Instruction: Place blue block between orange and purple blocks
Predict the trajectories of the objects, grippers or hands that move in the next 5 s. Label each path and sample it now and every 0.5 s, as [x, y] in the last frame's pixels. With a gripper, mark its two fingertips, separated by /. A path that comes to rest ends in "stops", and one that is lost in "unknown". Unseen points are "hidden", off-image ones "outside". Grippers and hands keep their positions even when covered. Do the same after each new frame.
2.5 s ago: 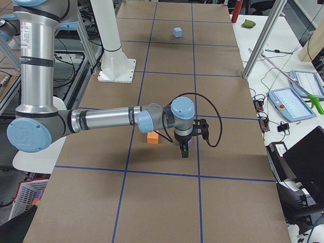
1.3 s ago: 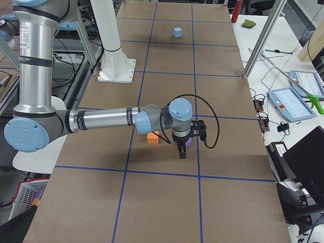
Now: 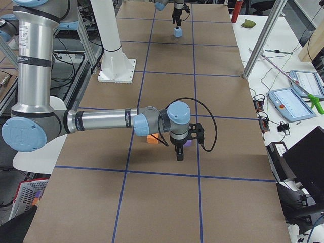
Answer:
light blue block: [178, 32] [178, 32] [178, 32] [178, 33] [181, 38] [178, 55] [175, 68] [173, 77] [172, 86] [171, 90] [171, 90]
robot's left gripper: [173, 24]/[177, 29] [175, 26]/[179, 32] [175, 29]/[178, 34] [176, 32]/[178, 36] [179, 38]/[180, 41] [175, 52]/[175, 56] [174, 72]/[174, 76] [172, 84]/[170, 90] [171, 88]/[170, 93] [171, 86]/[170, 94] [172, 75]/[171, 84]

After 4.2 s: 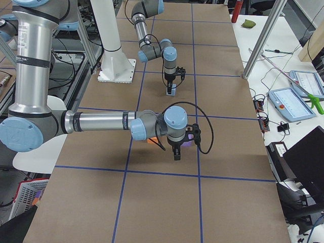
robot's left gripper: [171, 87]/[170, 94] [170, 83]/[169, 91] [177, 68]/[176, 76] [186, 49]/[186, 55] [192, 39]/[191, 45] stops
robot's right gripper: [175, 139]/[177, 156] [176, 139]/[179, 156] [180, 133]/[182, 149] [185, 107]/[184, 121] [180, 89]/[178, 101] [176, 82]/[174, 92] [172, 83]/[171, 93] [170, 84]/[169, 94] [171, 87]/[170, 95] [172, 88]/[171, 95] [176, 93]/[175, 100]

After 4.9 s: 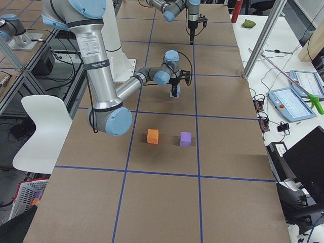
light blue block: [175, 91] [171, 107] [168, 123] [165, 136] [168, 138] [169, 139] stops
robot's right gripper: [176, 91]/[175, 97] [171, 114]/[171, 122] [166, 129]/[166, 138] [166, 133]/[165, 142] [169, 135]/[168, 144] stops

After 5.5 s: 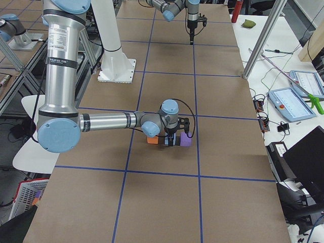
robot's left gripper: [191, 38]/[191, 44] [191, 38]/[191, 44] [191, 36]/[191, 42] [190, 21]/[188, 26] outside/[188, 4] outside outside outside outside outside outside
robot's right gripper: [171, 133]/[171, 145] [171, 130]/[171, 143] [173, 127]/[173, 141] [177, 136]/[178, 151] [180, 143]/[180, 161] [180, 139]/[181, 156] [180, 132]/[183, 148] [180, 129]/[182, 145] [181, 127]/[184, 143] [181, 128]/[184, 143] [180, 132]/[182, 148]

